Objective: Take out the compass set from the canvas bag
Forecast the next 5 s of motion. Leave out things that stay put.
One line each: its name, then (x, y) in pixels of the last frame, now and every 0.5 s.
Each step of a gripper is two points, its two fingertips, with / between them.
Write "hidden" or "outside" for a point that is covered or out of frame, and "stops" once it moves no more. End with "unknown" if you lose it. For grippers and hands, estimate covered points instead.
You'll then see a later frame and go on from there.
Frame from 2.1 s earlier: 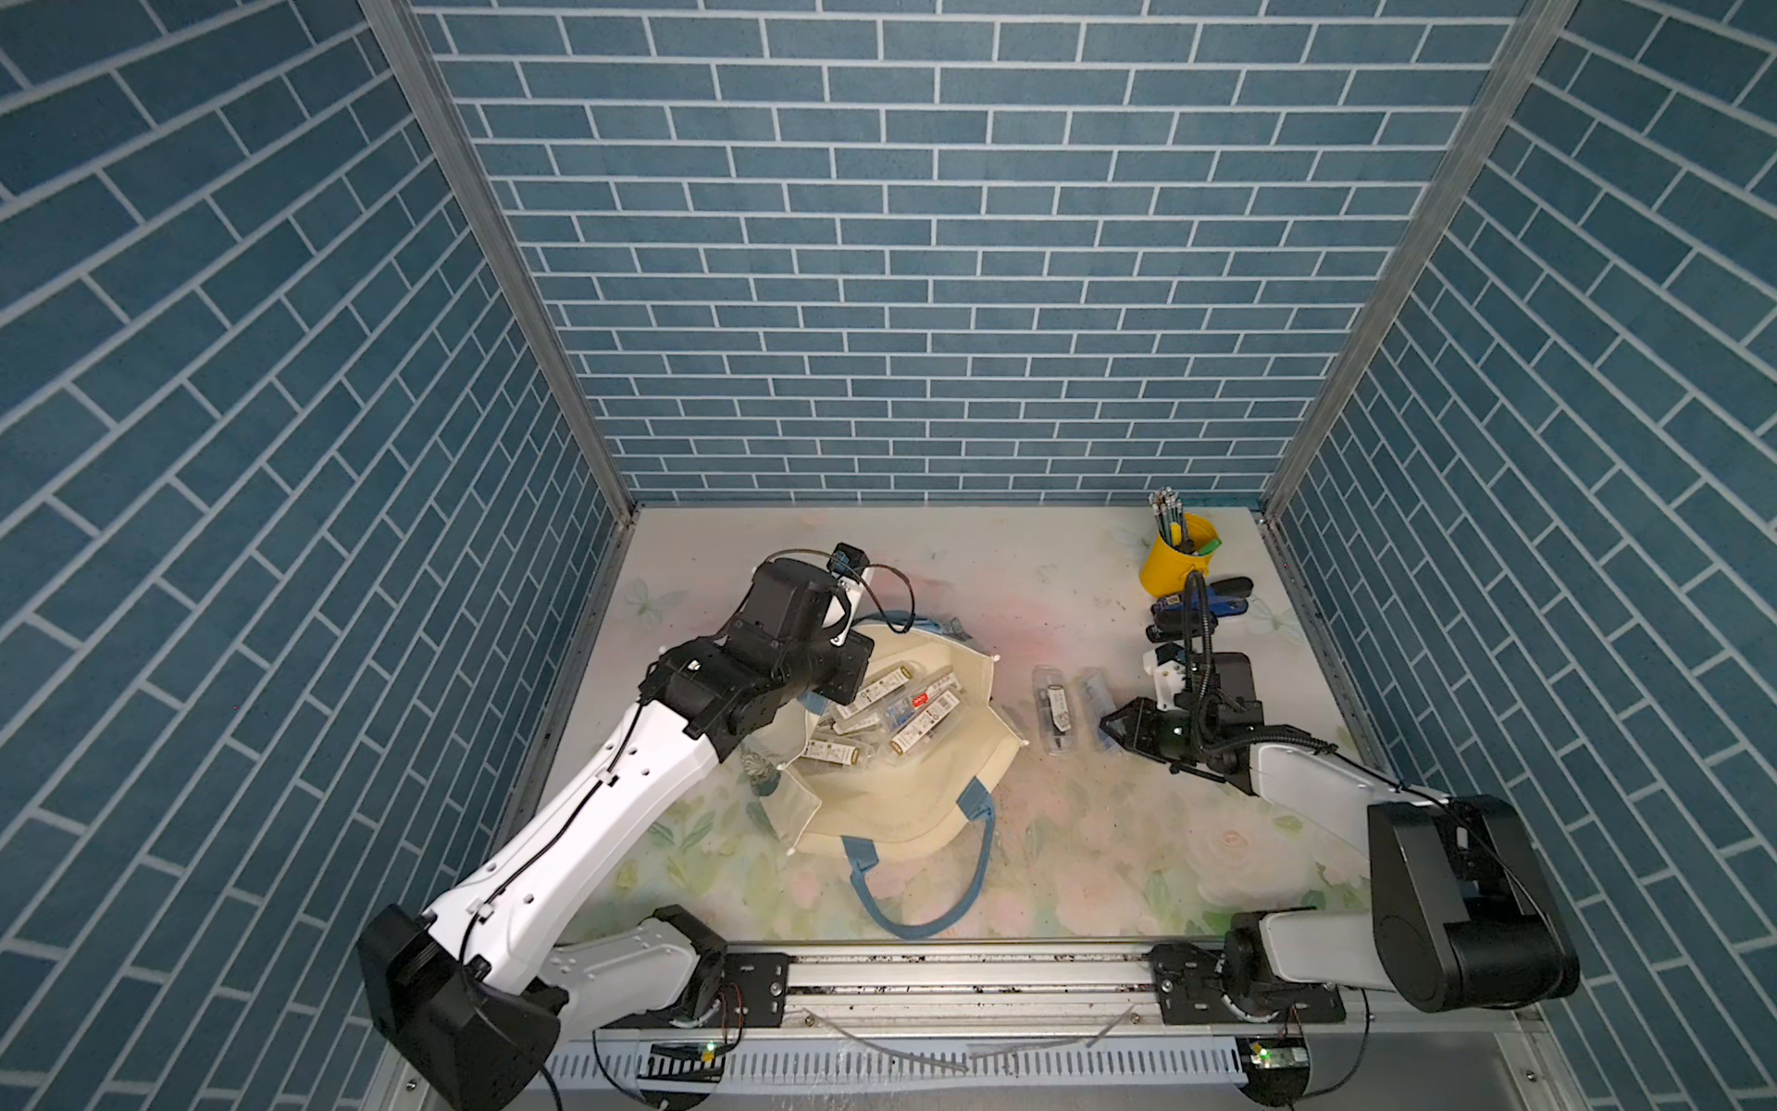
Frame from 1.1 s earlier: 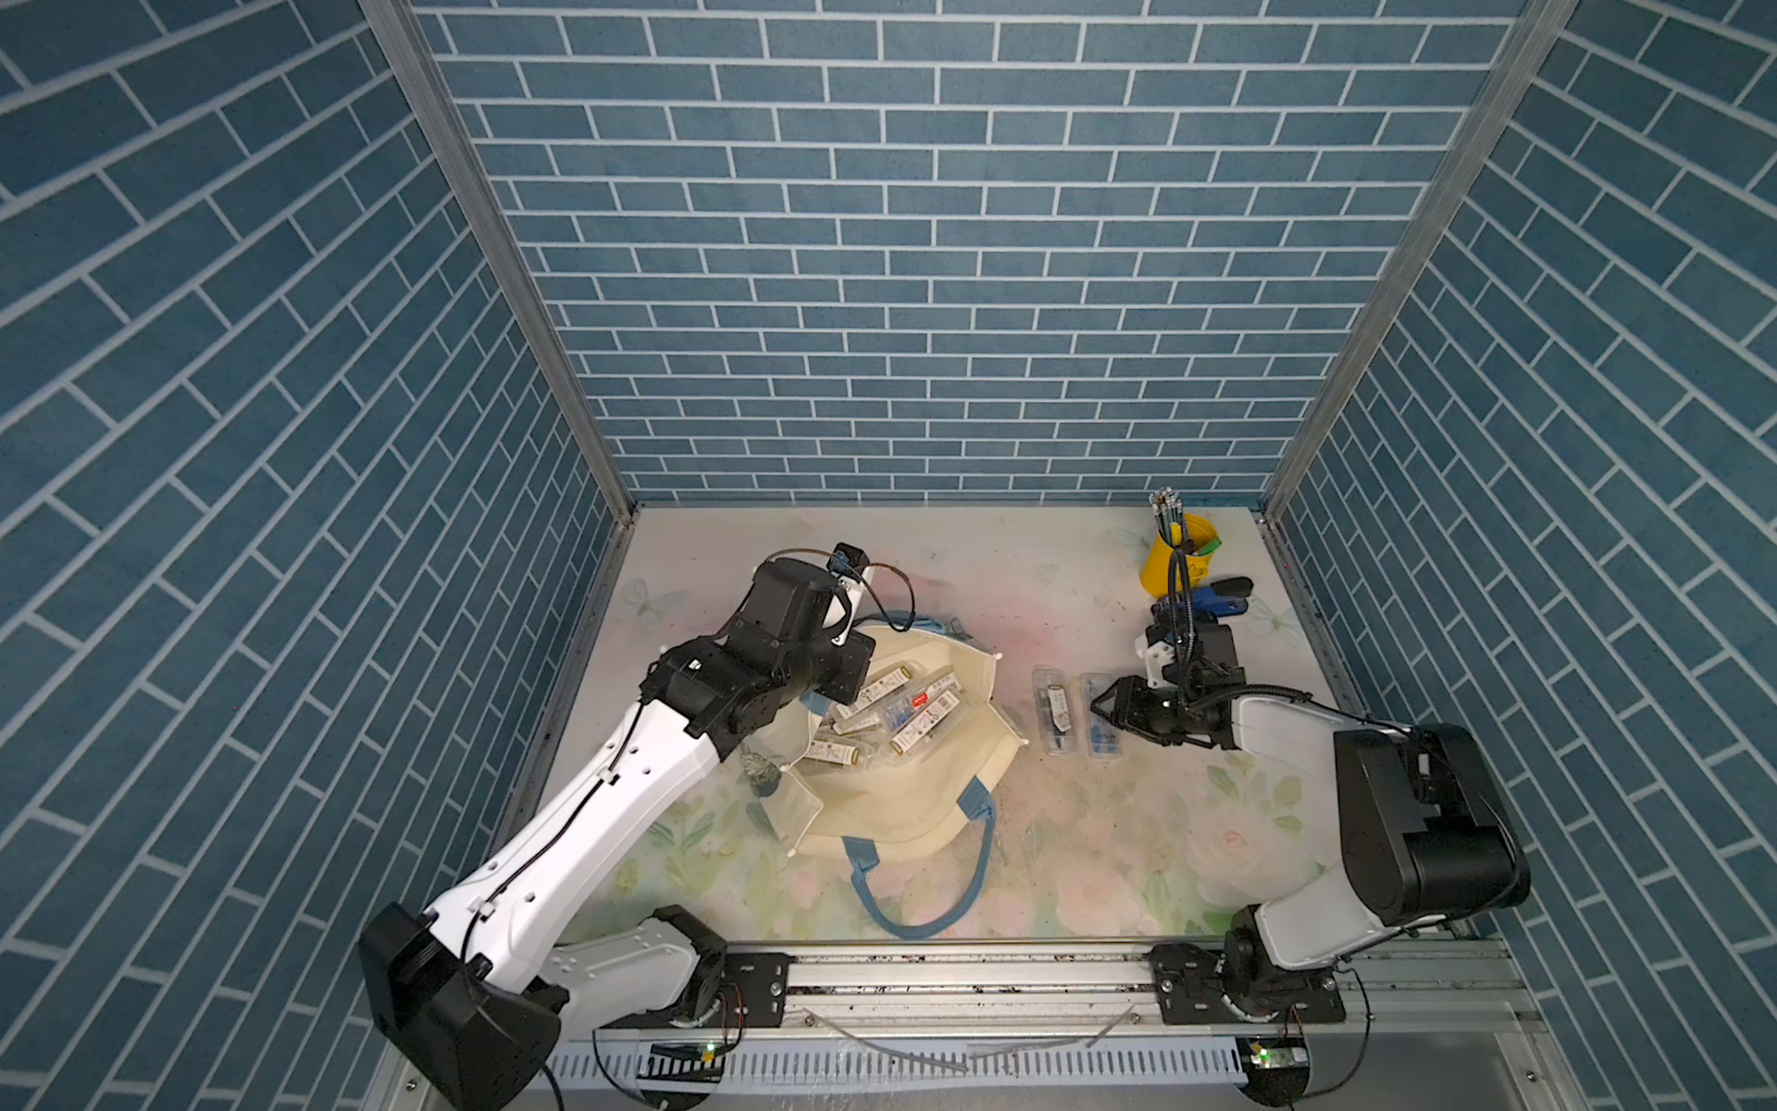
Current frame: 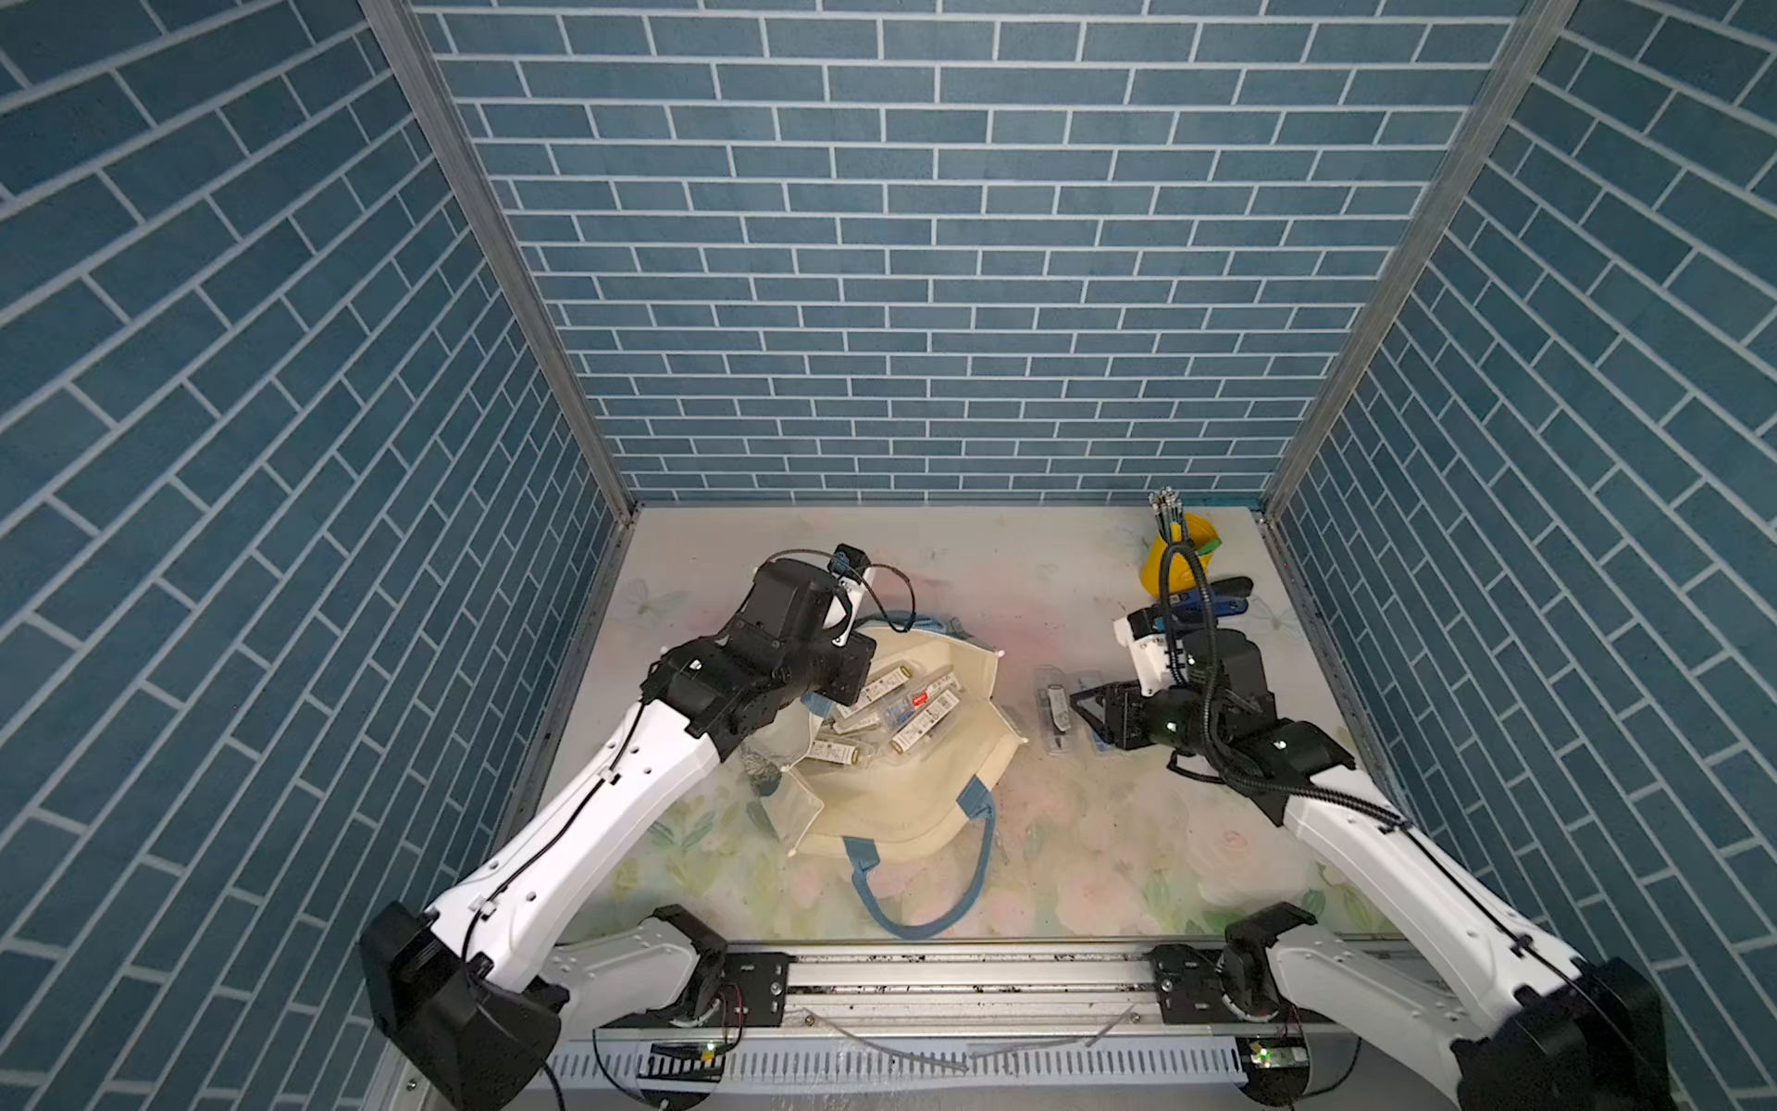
clear compass case with white label: (839, 750) (839, 750) (842, 756) (845, 764) (847, 765) (847, 765) (854, 766) (872, 765) (909, 757) (1023, 708) (1139, 665)
right gripper: (1072, 694)/(1080, 717) (940, 750)/(948, 763) (891, 764)/(898, 778) (864, 768)/(867, 786) (851, 769)/(852, 787) (855, 772)/(856, 784) (867, 774)/(870, 785) (891, 773)/(894, 784) (933, 768)/(935, 780) (1042, 725)/(1043, 738) (1143, 685)/(1146, 697)

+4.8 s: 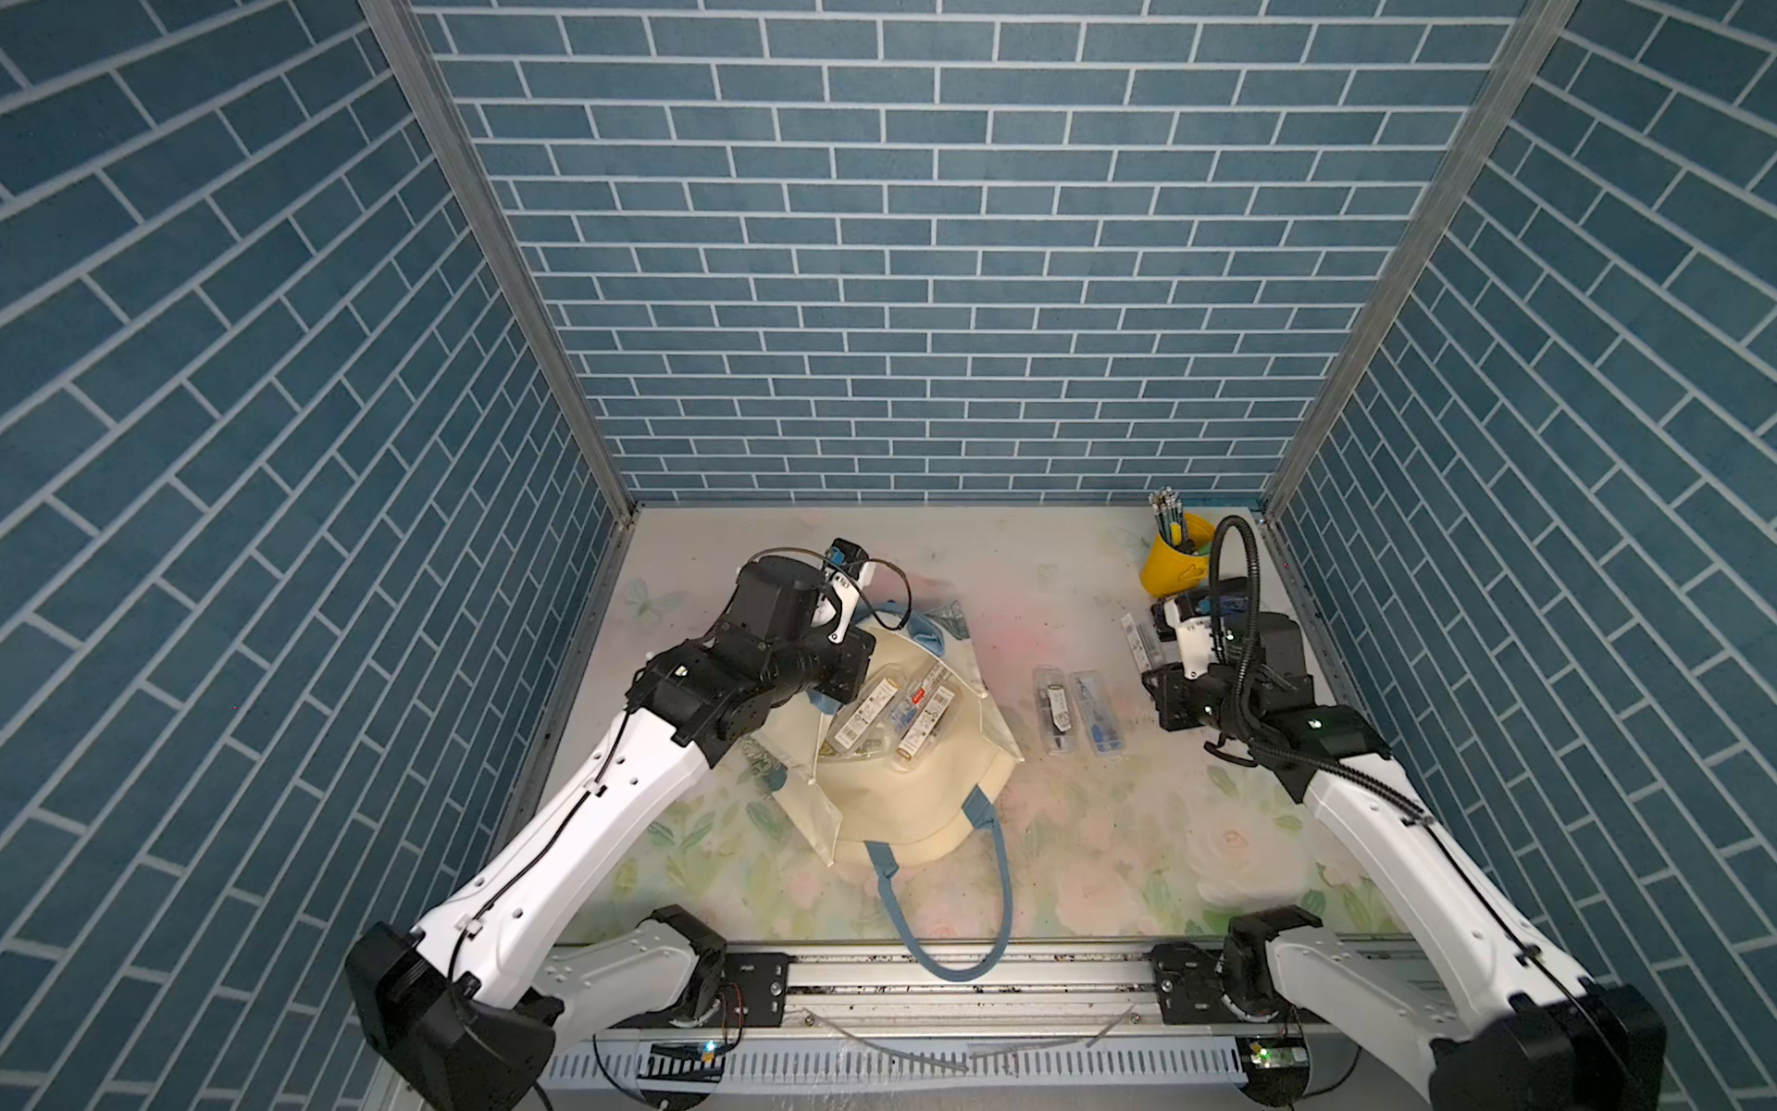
clear compass case with white label: (1138, 650) (1141, 689) (1136, 697) (1133, 703) (1133, 703) (1132, 703) (1128, 703) hidden hidden hidden hidden
left gripper: (827, 700)/(839, 703) (827, 700)/(839, 703) (829, 700)/(840, 703) (830, 700)/(841, 703) (830, 700)/(841, 703) (830, 700)/(841, 703) (830, 700)/(841, 703) (828, 704)/(839, 707) (826, 708)/(838, 711) (816, 733)/(833, 737) (801, 756)/(820, 762)
right gripper: (1144, 672)/(1147, 683) (1141, 705)/(1144, 717) (1131, 712)/(1135, 724) (1124, 711)/(1130, 725) (1124, 699)/(1130, 713) (1123, 692)/(1129, 709) (1117, 680)/(1125, 699) (996, 691)/(1009, 708) (932, 667)/(945, 686) (937, 645)/(947, 665) (942, 639)/(950, 655)

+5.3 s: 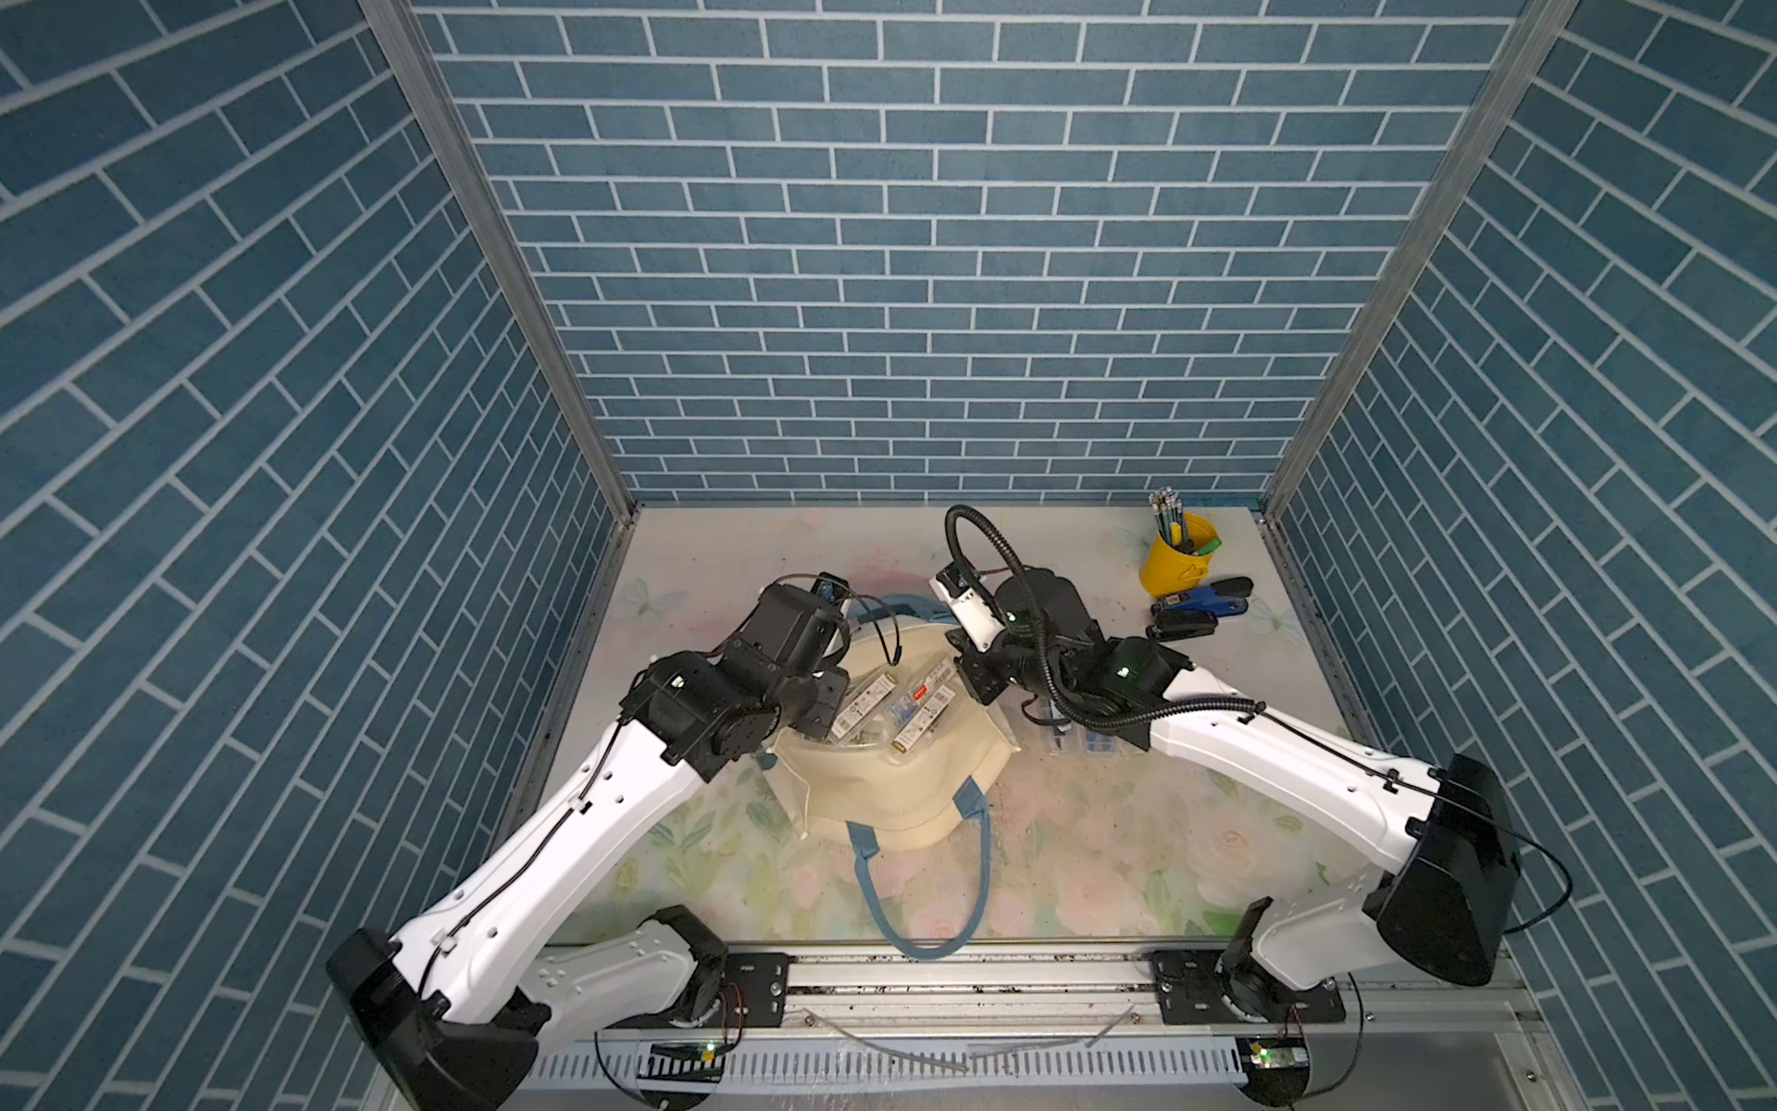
left gripper: (802, 736)/(816, 742) (812, 718)/(824, 722) (819, 703)/(830, 705) (818, 705)/(829, 708) stops
right gripper: (947, 636)/(955, 650) (961, 633)/(969, 645) (962, 649)/(972, 660) (916, 729)/(929, 742) (889, 742)/(900, 762) (888, 693)/(897, 722) (890, 679)/(895, 707) (880, 669)/(885, 695) (897, 669)/(901, 696) (905, 674)/(911, 702) (908, 680)/(919, 708)

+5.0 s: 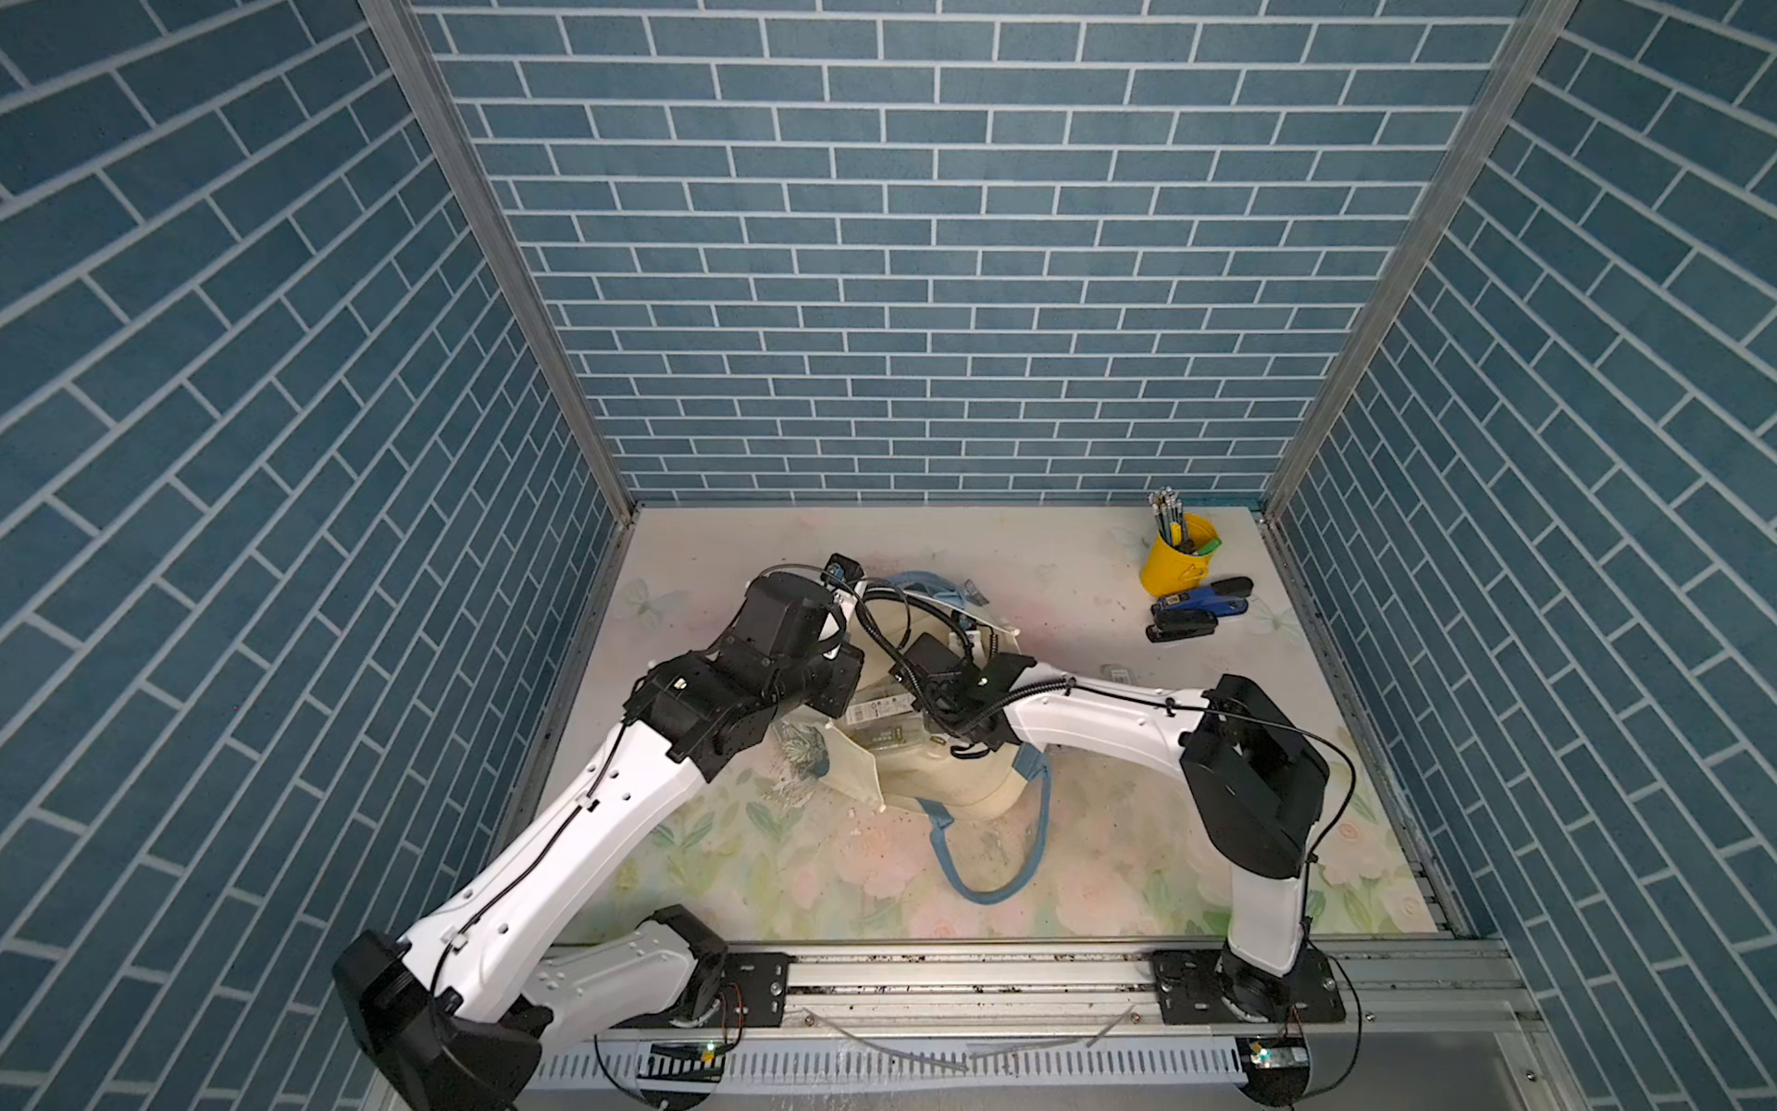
clear compass case with white label: hidden hidden hidden hidden hidden hidden (940, 676) (970, 651) (1120, 624) (1184, 679) (1178, 697)
right gripper: (908, 680)/(919, 708) (897, 689)/(908, 717) (897, 690)/(908, 717) (897, 692)/(908, 717) (906, 696)/(916, 714) (921, 695)/(930, 708) (929, 690)/(941, 697) (961, 674)/(975, 673) (1111, 640)/(1127, 638) (1171, 684)/(1192, 682) (1162, 697)/(1186, 697)

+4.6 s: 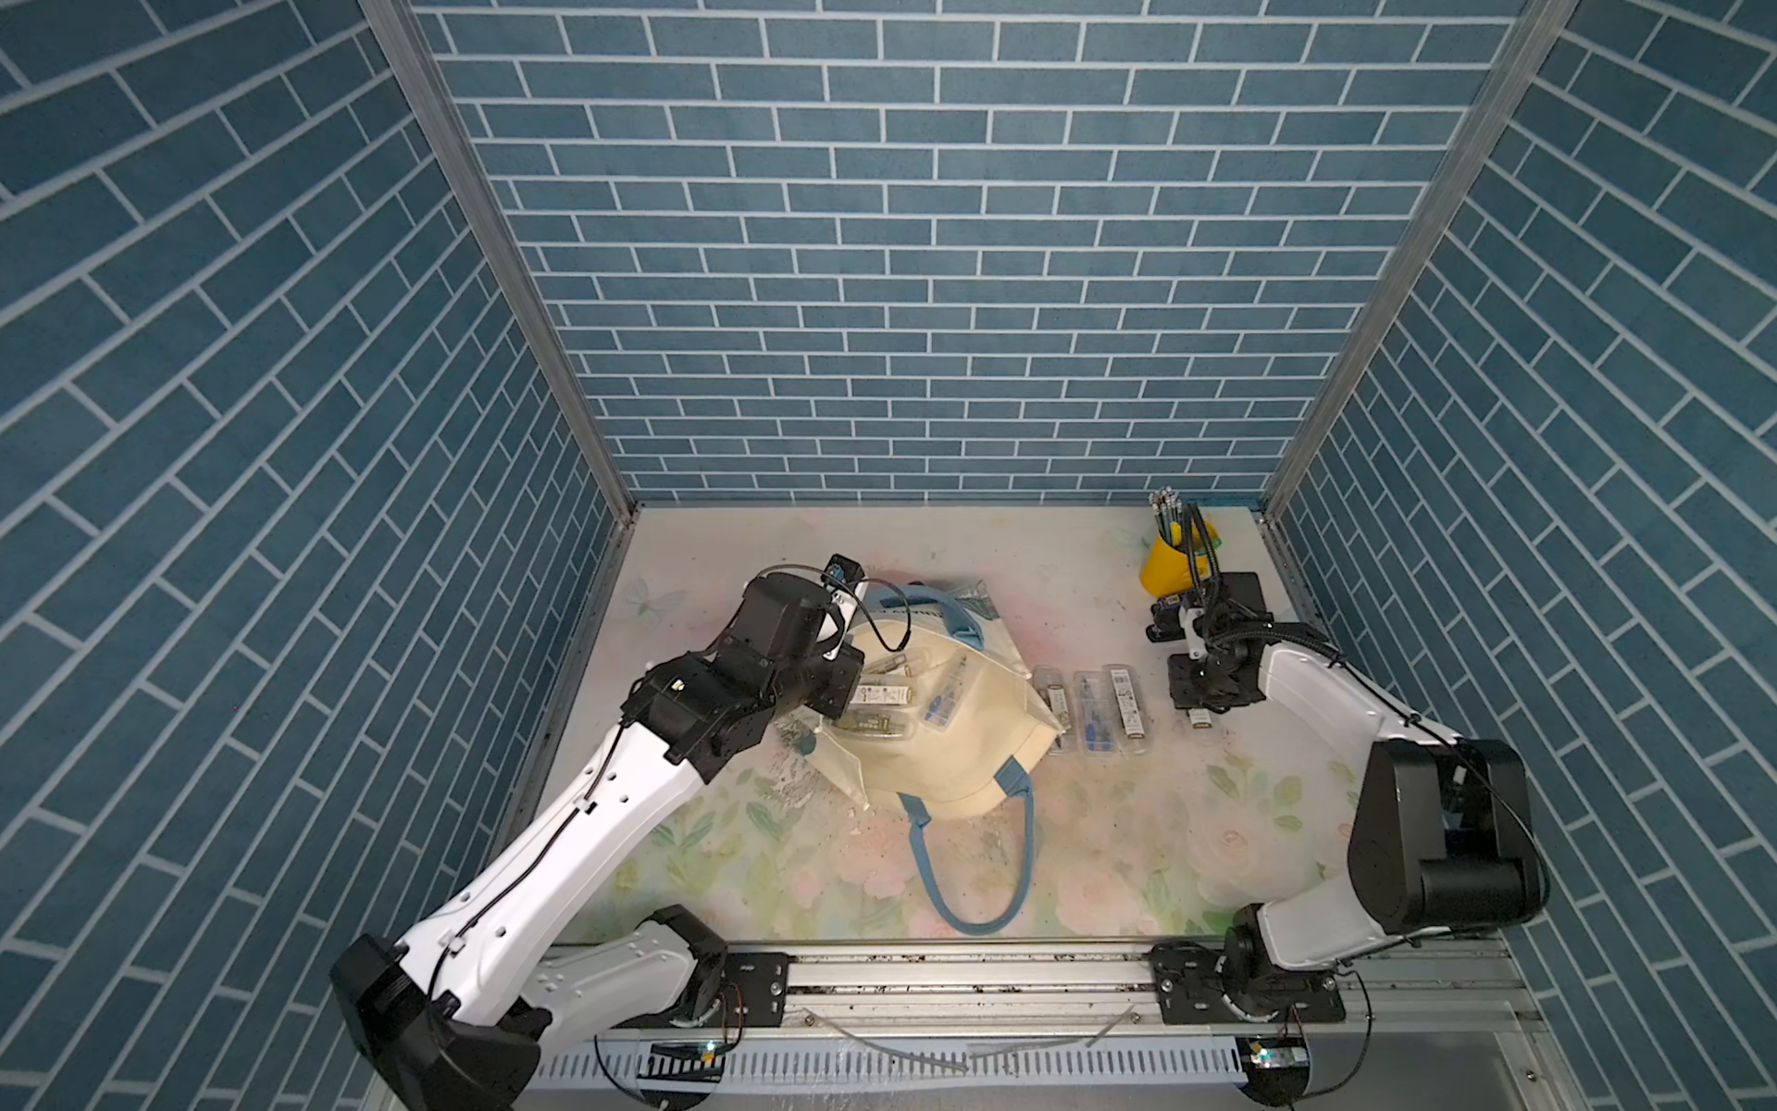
right gripper: (1177, 697)/(1199, 694) (1158, 697)/(1183, 697) (1152, 697)/(1183, 697) (1149, 694)/(1183, 695) (1130, 693)/(1162, 703) (1088, 697)/(1111, 724) (998, 719)/(1020, 756) (922, 714)/(941, 742) (920, 695)/(934, 721) (908, 696)/(922, 719) (907, 699)/(919, 717)

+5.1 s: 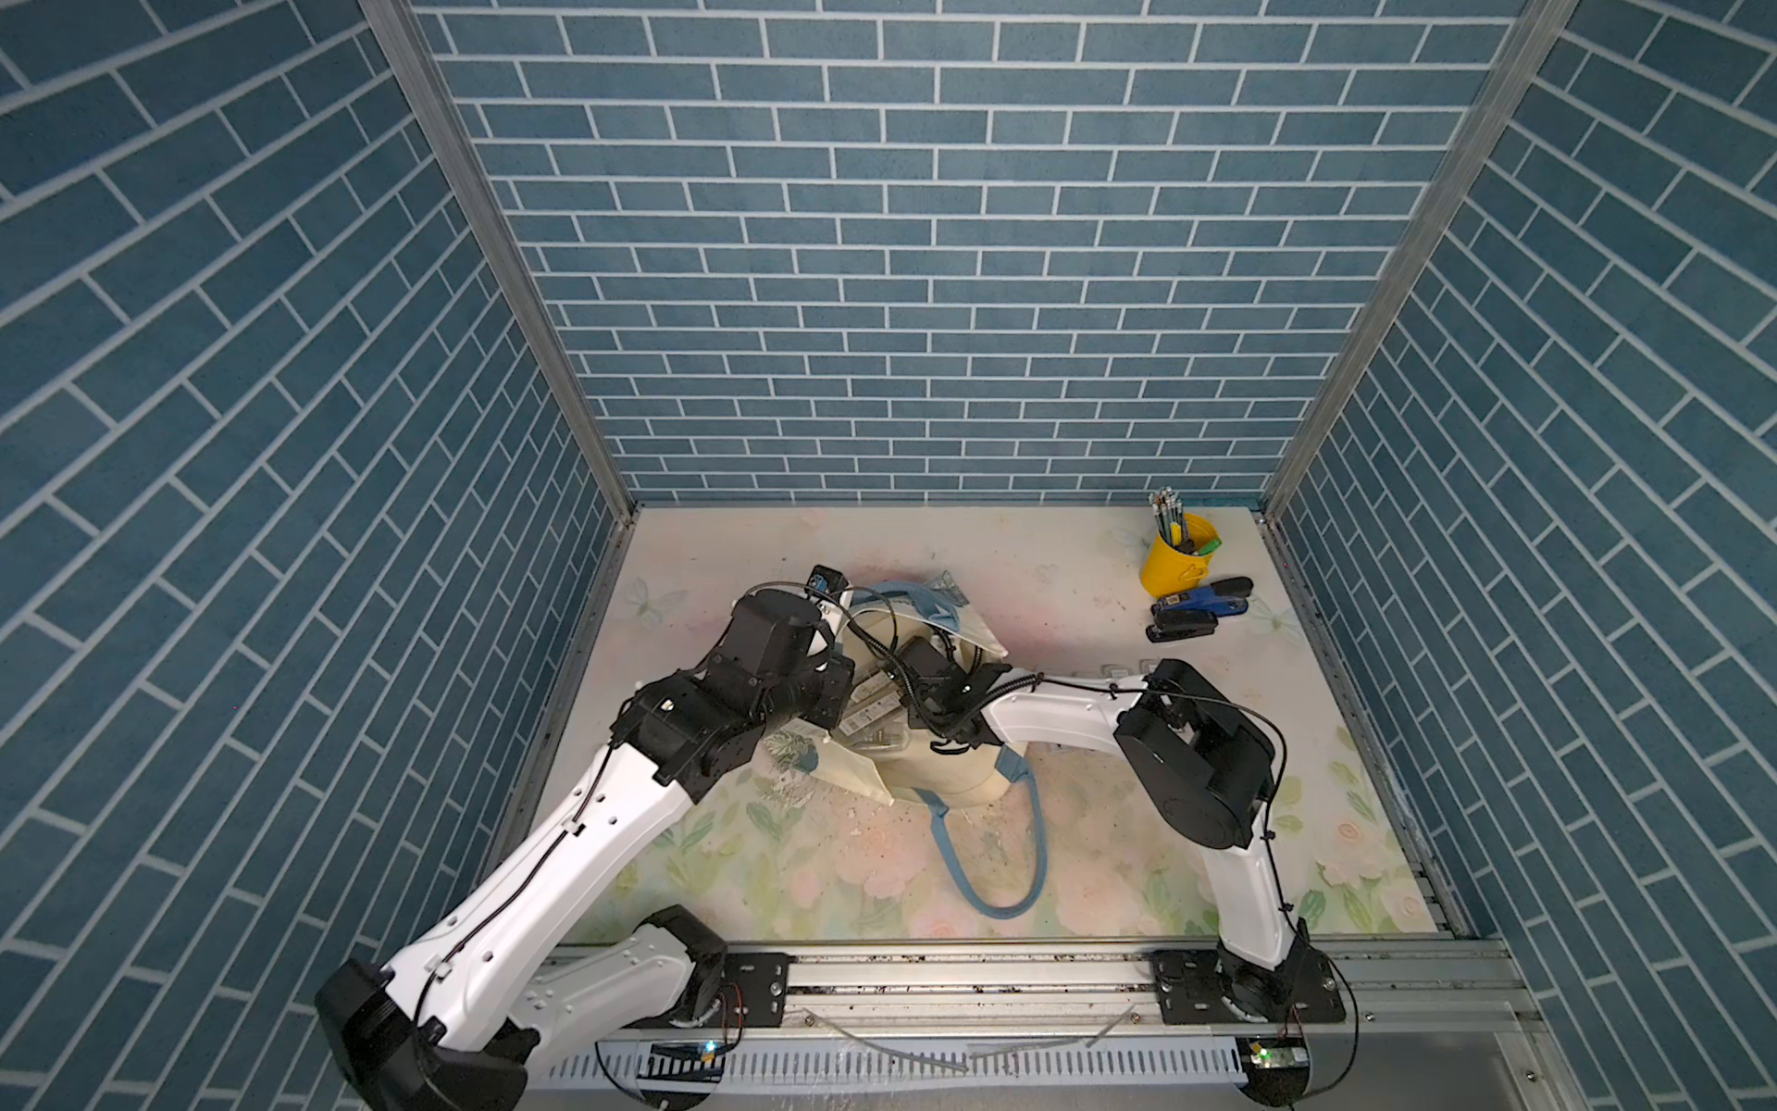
right gripper: (908, 700)/(919, 717) (916, 703)/(927, 716) (923, 735)/(935, 745) (973, 785)/(988, 792) (1086, 825)/(1103, 828) (1071, 841)/(1093, 843) (1064, 844)/(1089, 847) (1058, 842)/(1091, 845) (1066, 842)/(1099, 844) stops

